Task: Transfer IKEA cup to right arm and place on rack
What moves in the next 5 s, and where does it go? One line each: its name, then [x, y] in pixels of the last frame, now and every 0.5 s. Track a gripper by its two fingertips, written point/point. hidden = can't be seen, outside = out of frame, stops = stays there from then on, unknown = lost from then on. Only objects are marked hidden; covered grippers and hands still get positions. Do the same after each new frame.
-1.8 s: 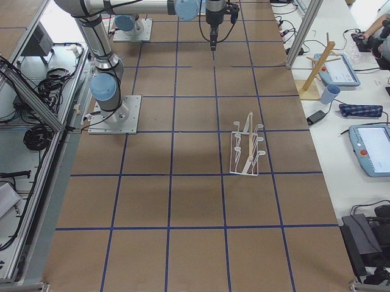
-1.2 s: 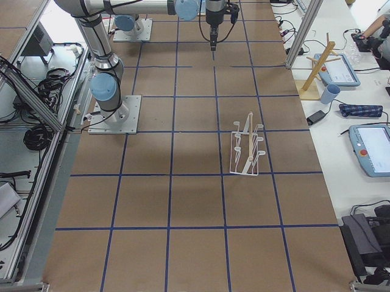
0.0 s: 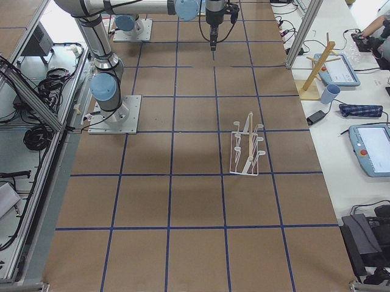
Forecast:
robot's left gripper: outside outside outside outside outside outside outside outside/[203, 1] [211, 1]/[203, 3] [209, 3]/[203, 4] [205, 5]/[205, 5]

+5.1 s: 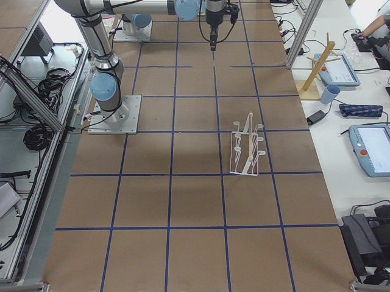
robot's left gripper: [205, 5]/[205, 5] outside outside outside outside outside [225, 0]/outside [224, 6]/[224, 5] [224, 9]/[225, 8] stops
robot's right gripper: [214, 38]/[213, 51] [214, 38]/[213, 51] [214, 38]/[213, 51] [216, 36]/[215, 50] [222, 32]/[218, 50] [223, 23]/[220, 44] [227, 9]/[223, 30] [230, 4]/[225, 23] outside/[223, 19] outside/[226, 18] outside/[227, 18]

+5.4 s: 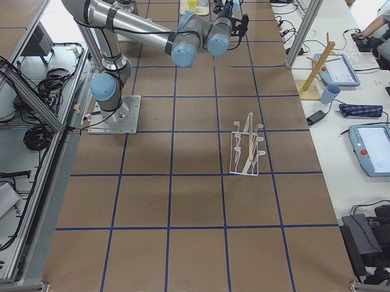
light blue cup: [233, 6] [233, 6] [233, 6] [233, 6] [233, 6] [233, 6] [233, 6] [233, 16] [234, 50] [234, 84] [237, 108]
robot's left gripper: [226, 11]/[227, 10] [226, 11]/[227, 10] [226, 11]/[227, 10] [227, 10]/[227, 10] [227, 10]/[227, 9] [227, 10]/[227, 9] [222, 11]/outside [220, 4]/outside outside outside outside
robot's right gripper: outside/[228, 15] outside/[229, 15] outside/[229, 15] outside/[230, 14] outside/[231, 13] outside/[231, 13] outside/[232, 12] [235, 3]/[232, 17] [235, 35]/[235, 48] [236, 72]/[238, 83] [238, 98]/[243, 108]

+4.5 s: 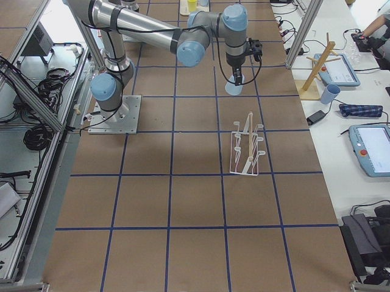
light blue cup: [234, 86] [237, 109] [238, 116] [237, 119] [236, 123] [234, 126] stops
robot's left gripper: outside outside outside outside/[201, 3] outside/[199, 3] outside/[200, 2] outside/[201, 1] stops
robot's right gripper: [236, 74]/[238, 84] [238, 99]/[243, 109] [238, 103]/[244, 113] [237, 109]/[243, 119] [237, 110]/[244, 121] [238, 105]/[246, 119] [228, 85]/[236, 100] [220, 58]/[223, 73] [216, 37]/[217, 50] [214, 33]/[215, 46] [215, 34]/[215, 47]

